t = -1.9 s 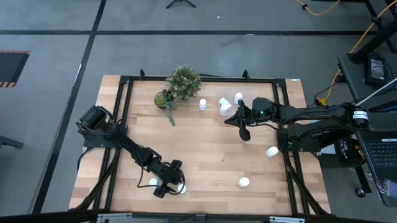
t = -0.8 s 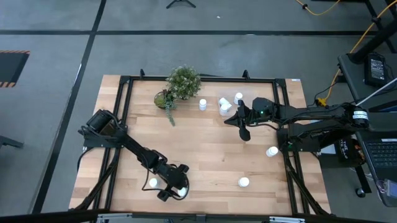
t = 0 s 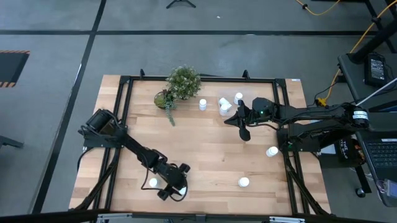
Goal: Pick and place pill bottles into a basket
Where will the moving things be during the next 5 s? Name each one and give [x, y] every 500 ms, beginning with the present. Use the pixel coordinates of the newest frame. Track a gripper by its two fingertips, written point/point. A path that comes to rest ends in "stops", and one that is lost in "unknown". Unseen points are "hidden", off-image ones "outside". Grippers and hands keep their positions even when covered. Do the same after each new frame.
white pill bottle: [182, 190] [182, 172] [189, 139] [191, 125] [193, 118] [195, 119] [197, 119] [199, 120] stops
robot's left gripper: [187, 188]/[182, 194] [187, 171]/[183, 177] [193, 138]/[191, 145] [196, 119]/[195, 126] [197, 117]/[197, 123] [200, 117]/[200, 124] [201, 119]/[200, 126] [201, 119]/[200, 125] [203, 117]/[203, 124] [204, 119]/[203, 126] [204, 119]/[203, 128]
robot's right gripper: [225, 123]/[225, 123] [225, 123]/[225, 122] [224, 122]/[224, 122] [223, 120]/[223, 119] [222, 115]/[222, 114] [214, 118]/[214, 112] [206, 126]/[205, 114] [201, 125]/[200, 113] [200, 126]/[199, 113] [200, 124]/[199, 116] [200, 124]/[199, 118]

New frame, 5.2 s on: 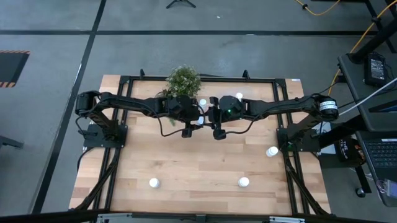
white pill bottle: [201, 120] [204, 115] [215, 107] [230, 100] [239, 97] [244, 98] [242, 97] [235, 97] [231, 96] stops
robot's left gripper: [204, 119]/[203, 128] [196, 119]/[195, 127] [192, 112]/[191, 115] [190, 112]/[190, 112] stops
robot's right gripper: [201, 123]/[201, 117] [204, 119]/[203, 113] [213, 111]/[213, 105] [227, 103]/[230, 98] [237, 97]/[242, 93] [242, 98]/[247, 96] [242, 98]/[247, 95] [237, 97]/[242, 95] [234, 99]/[238, 96] [234, 98]/[239, 95] [236, 96]/[242, 93]

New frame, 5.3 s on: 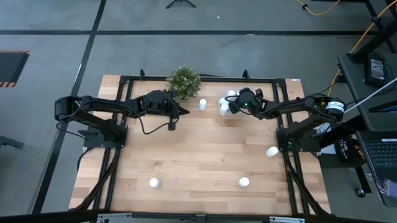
robot's right gripper: [237, 95]/[242, 93] [236, 96]/[244, 91] [233, 93]/[242, 87] [224, 104]/[229, 95] [221, 119]/[224, 109] [220, 123]/[221, 114] [209, 113]/[210, 103] [202, 105]/[203, 97] stops

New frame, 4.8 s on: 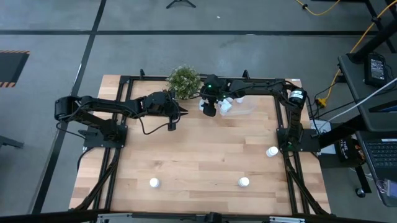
white pill bottle: [203, 105] [203, 105] [203, 105] [206, 101] [210, 96] [215, 94] [227, 94] [233, 95] [234, 98] stops
robot's right gripper: [202, 106]/[204, 99] [202, 107]/[204, 99] [202, 107]/[204, 101] [203, 106]/[204, 102] [207, 100]/[207, 95] [215, 94]/[216, 88] [226, 97]/[227, 92] [238, 99]/[240, 94] [237, 101]/[239, 97] stops

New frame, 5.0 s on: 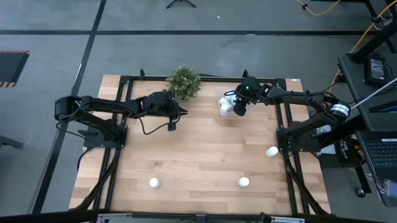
robot's left gripper: [188, 112]/[188, 113] [188, 112]/[188, 113] [188, 112]/[188, 113] [188, 111]/[189, 117] [191, 114]/[190, 125] stops
robot's right gripper: [234, 101]/[236, 97] [233, 101]/[236, 94] [230, 94]/[233, 88] [228, 101]/[228, 101] [226, 115]/[226, 115] [229, 139]/[229, 139] [236, 155]/[235, 153] [238, 162]/[235, 150] [244, 173]/[240, 158] [248, 184]/[244, 169] [248, 186]/[247, 171]

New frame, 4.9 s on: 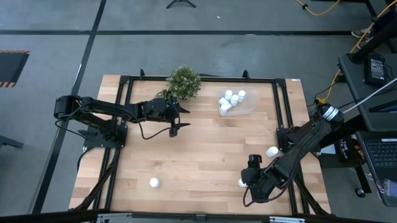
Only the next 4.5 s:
white pill bottle: [244, 182] [244, 182] hidden hidden hidden [241, 172] [239, 151] [242, 129] [243, 112] [243, 103]
robot's right gripper: [248, 187]/[247, 172] [245, 188]/[244, 173] [244, 189]/[243, 174] [245, 185]/[244, 176] [248, 183]/[247, 176] [245, 175]/[244, 168] [243, 154]/[243, 147] [245, 131]/[245, 125] [245, 113]/[247, 108] [244, 106]/[245, 100]

